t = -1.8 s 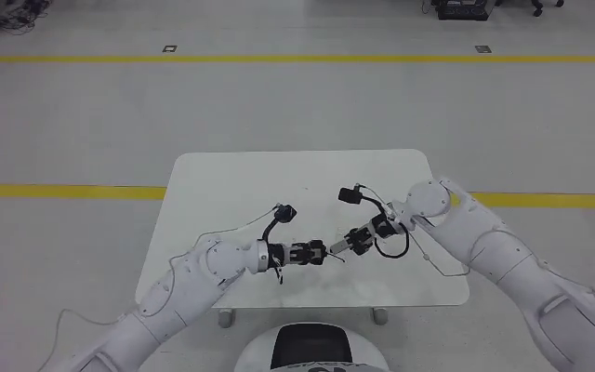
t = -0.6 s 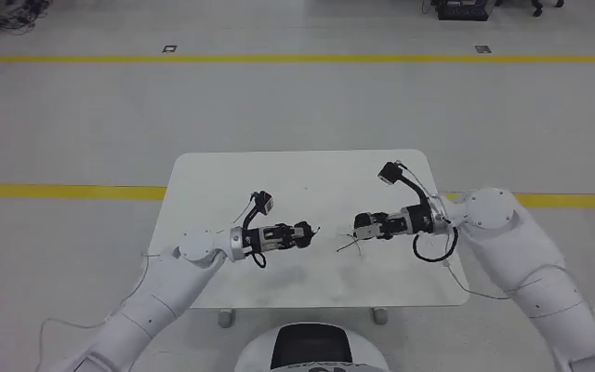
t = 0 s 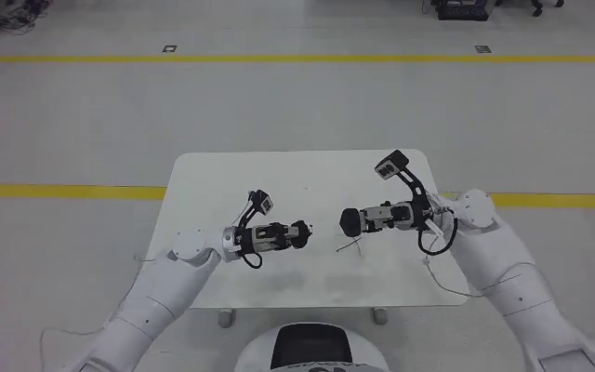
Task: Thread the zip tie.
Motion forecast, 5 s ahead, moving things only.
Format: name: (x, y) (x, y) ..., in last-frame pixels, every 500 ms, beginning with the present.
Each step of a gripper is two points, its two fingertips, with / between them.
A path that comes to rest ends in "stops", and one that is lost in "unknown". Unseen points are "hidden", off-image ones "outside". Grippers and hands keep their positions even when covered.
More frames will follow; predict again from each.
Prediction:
black zip tie: (310, 228) (306, 227) (304, 226) (297, 220) (289, 214) (288, 213) (297, 216) (309, 219) (312, 215) (315, 212) (313, 201)
robot's left gripper: (309, 232)/(309, 231) (305, 231)/(305, 231) (303, 230)/(303, 230) (294, 220)/(294, 220) (289, 216)/(289, 216) (291, 218)/(290, 217) (299, 221)/(299, 221) (311, 224)/(311, 224) (316, 225)/(316, 224) (317, 218)/(317, 218) (316, 211)/(316, 211)
robot's right gripper: (368, 214)/(341, 226) (360, 212)/(326, 232) (357, 213)/(323, 235) (372, 208)/(330, 235) (370, 197)/(329, 231) (361, 199)/(323, 234) (364, 192)/(325, 231) (355, 186)/(319, 231) (349, 191)/(314, 237) (348, 194)/(312, 240) (349, 194)/(315, 243)

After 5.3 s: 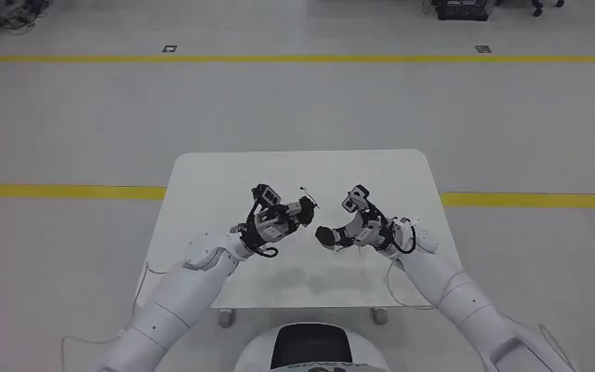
robot's right gripper: (351, 193)/(316, 240) (353, 191)/(315, 235) (336, 204)/(316, 226) (326, 203)/(317, 212) (321, 205)/(317, 209) (319, 204)/(317, 207) (318, 204)/(317, 205) (317, 205)/(317, 205) (317, 207)/(317, 207) stops

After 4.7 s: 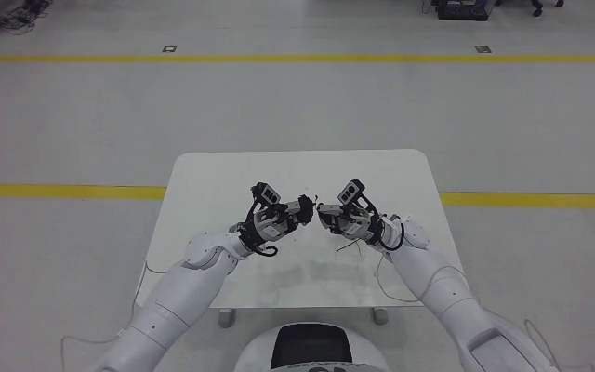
robot's right gripper: (317, 210)/(317, 210) (316, 210)/(316, 210) (317, 211)/(316, 211) (316, 212)/(316, 212) (316, 212)/(315, 213) (315, 213)/(315, 213) (315, 213)/(314, 213) (314, 214)/(313, 214) (312, 215)/(312, 215) (310, 217)/(310, 217) (307, 219)/(307, 220)

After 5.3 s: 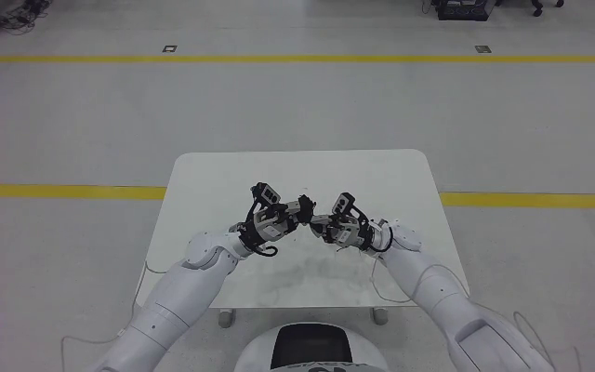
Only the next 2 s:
robot's left gripper: (312, 203)/(312, 203) (312, 203)/(312, 203) (305, 197)/(305, 197) (300, 198)/(300, 198) (300, 198)/(300, 198)
robot's right gripper: (308, 221)/(307, 221) (332, 200)/(325, 209) (358, 191)/(330, 224) (384, 196)/(348, 223) (384, 196)/(348, 223)

